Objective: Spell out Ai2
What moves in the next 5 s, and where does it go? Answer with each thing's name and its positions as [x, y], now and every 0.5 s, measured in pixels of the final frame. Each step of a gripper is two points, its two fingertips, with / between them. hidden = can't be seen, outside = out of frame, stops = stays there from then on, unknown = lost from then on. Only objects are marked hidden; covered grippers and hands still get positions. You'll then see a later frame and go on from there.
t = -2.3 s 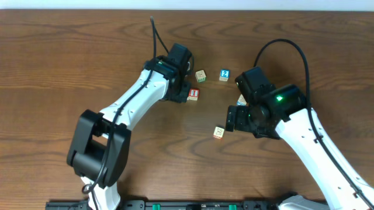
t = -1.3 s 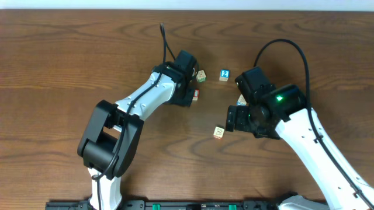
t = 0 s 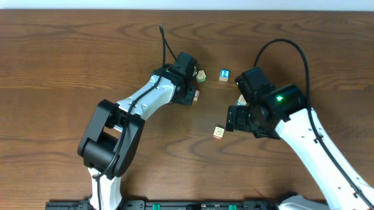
left gripper: [178, 96]/[189, 99] [180, 96]/[192, 99] [184, 97]/[196, 101] [184, 97]/[197, 100] [183, 97]/[196, 100] [167, 90]/[182, 94] [166, 89]/[179, 92] [165, 87]/[176, 89] [165, 87]/[175, 88] [169, 88]/[177, 90] [173, 90]/[180, 91]
right gripper: [229, 121]/[258, 127] [229, 121]/[258, 127] [229, 121]/[258, 127] [229, 121]/[258, 127] [230, 120]/[258, 125] [221, 110]/[241, 115] [219, 104]/[235, 108] [217, 98]/[229, 101] [214, 93]/[223, 96] [210, 93]/[217, 95] [206, 93]/[213, 96]

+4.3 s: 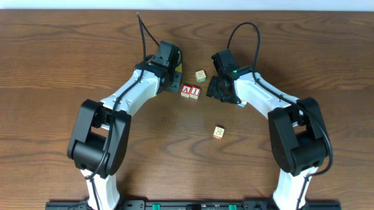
left gripper: [167, 87]/[175, 89] [173, 89]/[180, 91] [174, 91]/[180, 92] [175, 91]/[181, 92] [176, 91]/[181, 92] [177, 92]/[182, 93] stops
right gripper: [211, 93]/[219, 95] [208, 93]/[214, 96] [204, 93]/[210, 96] [203, 93]/[209, 96] stops

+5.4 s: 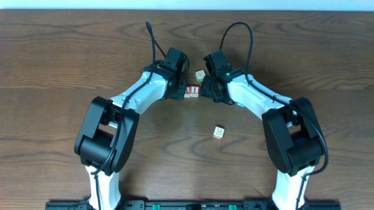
blue number 2 block: hidden hidden hidden hidden [224, 75] [224, 75] [224, 75] [224, 75] [224, 75] [224, 75] [230, 67]
left gripper: [176, 93]/[181, 94] [168, 90]/[173, 92] [138, 82]/[156, 83] [130, 87]/[153, 89] [122, 92]/[150, 94] [118, 97]/[147, 99] stops
right gripper: [204, 92]/[210, 94] [206, 94]/[213, 96] [211, 79]/[222, 81] [219, 78]/[237, 81] [223, 87]/[249, 93] [221, 81]/[245, 86] [216, 70]/[235, 73] [214, 72]/[233, 75] [217, 74]/[230, 75] [219, 74]/[228, 75] [224, 66]/[235, 67]

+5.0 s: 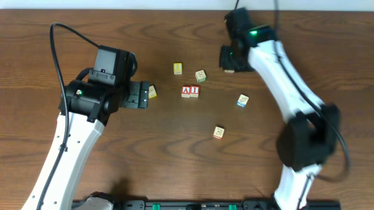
blue number 2 block: [230, 67] hidden hidden hidden hidden hidden hidden hidden [207, 92] stops
right gripper: [224, 66]/[235, 67] [226, 80]/[238, 81] [227, 99]/[239, 100] [216, 103]/[227, 104] [205, 96]/[215, 97] [203, 93]/[213, 94] [202, 92]/[212, 93] [201, 92]/[212, 93] [202, 84]/[214, 87] [204, 86]/[215, 88] [206, 88]/[216, 90]

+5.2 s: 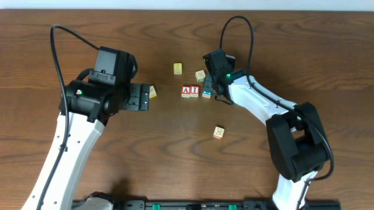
left gripper: [117, 100]/[147, 103] [117, 100]/[147, 103] [117, 100]/[147, 103] [117, 100]/[147, 103] [117, 100]/[147, 103] [117, 100]/[147, 103] [117, 100]/[147, 103] [119, 100]/[148, 102] [118, 100]/[147, 102] [102, 104]/[137, 107] [50, 139]/[96, 141]
right gripper: [206, 89]/[216, 91] [205, 89]/[214, 91] [203, 90]/[212, 92] [203, 90]/[212, 92] [208, 92]/[215, 94] [210, 93]/[215, 95] [207, 93]/[212, 95] [206, 93]/[212, 95] [214, 82]/[226, 85] [231, 80]/[256, 80] [260, 121]/[298, 110]

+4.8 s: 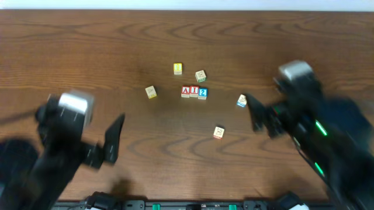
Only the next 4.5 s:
left gripper: [82, 111]/[124, 114] [3, 182]/[54, 181] [66, 144]/[106, 148] [116, 115]/[147, 122] [119, 124]/[148, 128] [112, 127]/[141, 128] [113, 125]/[143, 127] [97, 121]/[126, 117] [90, 120]/[119, 114] [89, 120]/[119, 114]
right gripper: [245, 94]/[279, 88] [283, 162]/[326, 144] [250, 144]/[286, 128] [224, 130]/[254, 117] [222, 137]/[252, 129] [225, 136]/[255, 131] [225, 136]/[255, 130] [251, 122]/[282, 122] [266, 115]/[298, 119] [271, 114]/[303, 120]

